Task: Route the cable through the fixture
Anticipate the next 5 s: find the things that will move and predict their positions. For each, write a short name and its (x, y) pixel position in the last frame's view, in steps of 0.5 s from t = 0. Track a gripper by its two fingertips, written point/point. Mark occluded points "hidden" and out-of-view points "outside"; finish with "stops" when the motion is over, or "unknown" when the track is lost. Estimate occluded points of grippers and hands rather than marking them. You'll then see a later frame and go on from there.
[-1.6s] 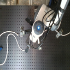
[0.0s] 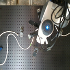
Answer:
white cable: (31, 44) (31, 43) (31, 42) (30, 41) (31, 40) (31, 39) (31, 38) (31, 37) (31, 36) (31, 35) (31, 35)
robot's right gripper: (42, 31)/(42, 30) (41, 31)/(41, 30) (41, 31)/(41, 30) (39, 28)/(39, 28) (39, 27)/(39, 27) (39, 26)/(39, 26) (39, 26)/(39, 26) (39, 26)/(39, 26) (39, 26)/(39, 26) (39, 23)/(39, 24) (39, 25)/(40, 25)

